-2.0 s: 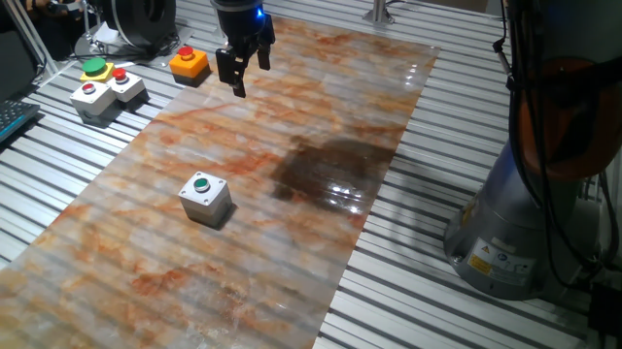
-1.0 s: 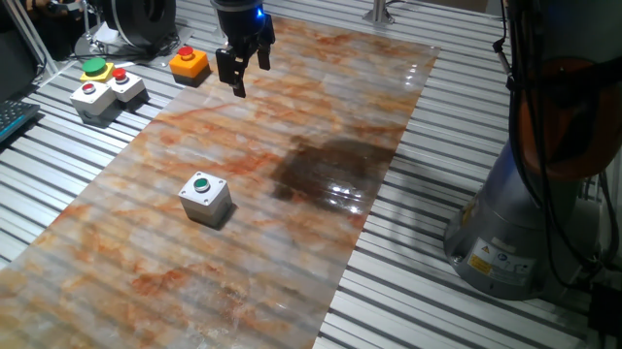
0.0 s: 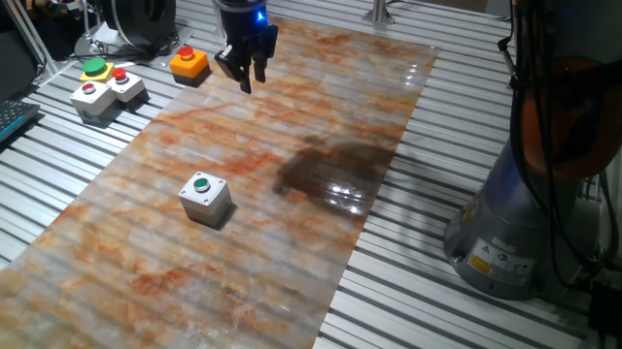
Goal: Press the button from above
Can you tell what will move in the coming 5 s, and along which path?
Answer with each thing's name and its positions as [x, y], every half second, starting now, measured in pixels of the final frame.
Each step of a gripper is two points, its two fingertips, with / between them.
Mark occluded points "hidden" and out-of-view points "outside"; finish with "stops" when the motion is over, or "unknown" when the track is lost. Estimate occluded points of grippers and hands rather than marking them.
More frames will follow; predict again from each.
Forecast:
gripper: [247, 90]/[260, 81] [253, 86]/[254, 86] [253, 86]/[253, 86] [253, 86]/[253, 86] [253, 86]/[253, 86] [253, 86]/[253, 86] [253, 86]/[253, 86] [253, 86]/[253, 86] [253, 86]/[253, 86] [249, 87]/[249, 87] [242, 98]/[242, 98]

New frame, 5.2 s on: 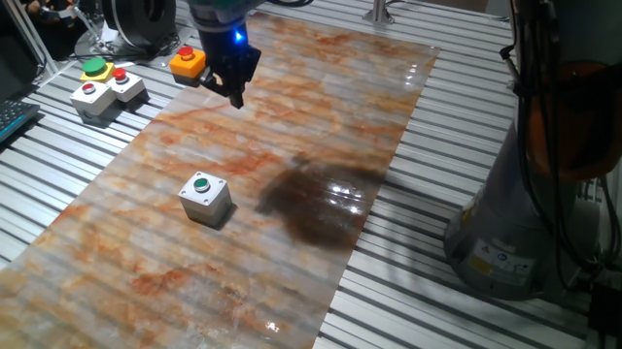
gripper: [237, 105]/[237, 105] [230, 111]/[230, 111] [223, 118]/[223, 118] [216, 125]/[216, 125] [214, 129]/[214, 129] [211, 132]/[217, 128] [208, 138]/[222, 129] [204, 143]/[226, 129] [205, 147]/[227, 134] [205, 151]/[226, 137] [205, 155]/[227, 142]

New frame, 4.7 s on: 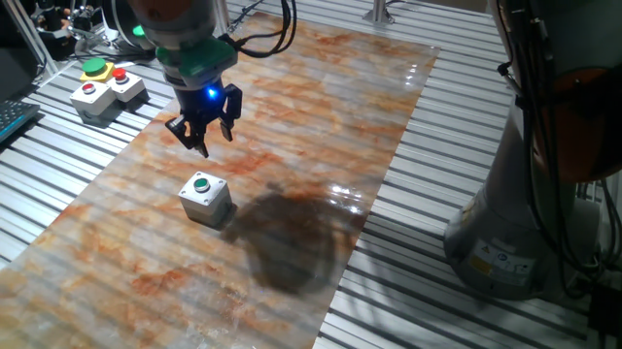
gripper: [205, 151]/[226, 138] [205, 155]/[227, 142] [206, 158]/[228, 145] [204, 160]/[225, 147] [204, 160]/[226, 147] [206, 162]/[227, 149] [210, 161]/[224, 153] [206, 162]/[227, 149] stops

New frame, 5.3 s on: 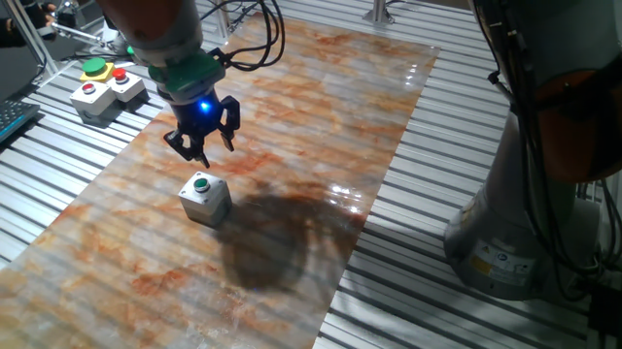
gripper: [207, 163]/[228, 149] [207, 163]/[228, 149] [207, 163]/[228, 149] [208, 162]/[227, 150] [211, 161]/[224, 153] [211, 161]/[224, 153] [211, 161]/[224, 153] [211, 162]/[224, 154] [211, 162]/[224, 154] [212, 169]/[224, 161] [211, 169]/[223, 161]

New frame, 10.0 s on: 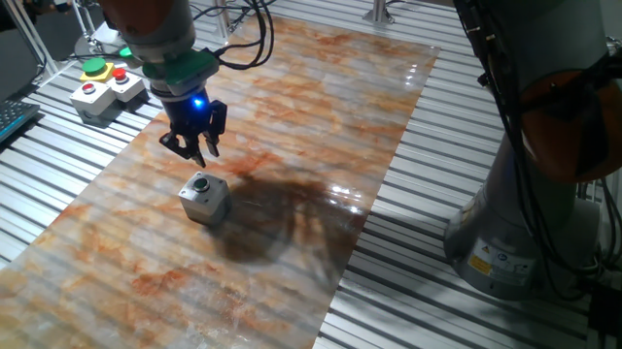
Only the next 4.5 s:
gripper: [201, 163]/[213, 155] [194, 166]/[206, 157] [193, 170]/[205, 162] [195, 175]/[207, 166] [197, 178]/[209, 169] [199, 179]/[211, 171] stops

